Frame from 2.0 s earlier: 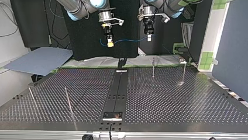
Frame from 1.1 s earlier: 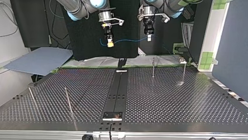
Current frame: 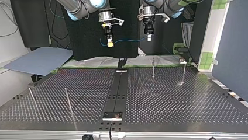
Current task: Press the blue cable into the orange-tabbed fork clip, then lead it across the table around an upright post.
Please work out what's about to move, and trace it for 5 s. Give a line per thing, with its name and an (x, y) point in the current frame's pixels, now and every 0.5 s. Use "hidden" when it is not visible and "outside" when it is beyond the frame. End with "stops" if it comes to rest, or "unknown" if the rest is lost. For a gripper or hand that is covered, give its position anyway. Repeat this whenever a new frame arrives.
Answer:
robot's left gripper: (149, 40) (149, 40) (149, 40) (149, 40) (149, 40) (149, 40) (149, 39) (149, 39) (149, 39) (151, 38) (155, 37)
robot's right gripper: (111, 44) (111, 44) (111, 44) (111, 44) (111, 44) (111, 44) (111, 44) (112, 44) (113, 40) (112, 43) (113, 48)

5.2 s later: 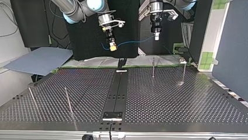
blue cable: (142, 41) (143, 42) (144, 44) (143, 47) (143, 49) (143, 51) (143, 54) (144, 55) (144, 56) stops
robot's left gripper: (157, 39) (161, 43) (161, 42) (157, 47) (154, 47) (155, 52) (159, 55) (159, 57) (160, 58) (161, 61) (162, 60)
robot's right gripper: (114, 48) (116, 47) (118, 48) (116, 52) (114, 54) (115, 56) (116, 56) stops

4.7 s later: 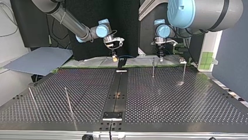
blue cable: (144, 58) (144, 56) (144, 57) (142, 58) (142, 58) (141, 61) (140, 63) (140, 63) (141, 63) stops
robot's left gripper: (162, 61) (161, 60) (161, 60) (160, 62) (160, 64) (162, 66) (164, 67) (164, 66) (163, 62) (161, 58) (160, 55)
robot's right gripper: (116, 59) (116, 57) (114, 58) (111, 58) (111, 58) (108, 62) (105, 66) stops

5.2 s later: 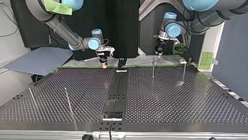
robot's left gripper: (158, 56) (158, 55) (159, 55) (159, 55) (159, 55) (157, 55) (150, 59) (147, 59) (148, 61) (147, 64) (147, 66)

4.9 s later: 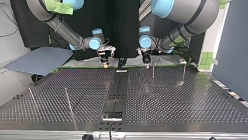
blue cable: (147, 63) (147, 63) (147, 63) (145, 65) (142, 67) (140, 70) (139, 75) (137, 80) (131, 86) (122, 92) (112, 97)
robot's left gripper: (147, 66) (148, 66) (148, 67) (146, 67) (143, 69) (140, 71) (138, 74) (140, 82) (140, 88) (134, 96) (127, 101)
robot's right gripper: (107, 65) (106, 65) (106, 65) (105, 66) (104, 70) (104, 74) (104, 78) (98, 84) (88, 93) (66, 98) (43, 99)

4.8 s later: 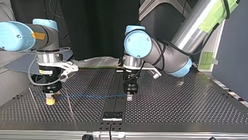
blue cable: (114, 96) (108, 99) (105, 99) (102, 99) (101, 95) (102, 91) (103, 90) (103, 90) (102, 91) stops
robot's left gripper: (130, 100) (120, 100) (105, 100) (93, 104) (88, 104) (90, 100) (92, 95) (93, 95) (95, 96) (96, 95) (99, 95)
robot's right gripper: (53, 99) (36, 100) (32, 98) (30, 97) (24, 96) (30, 92) (36, 85) (50, 77) (60, 67) (61, 63) (60, 59)

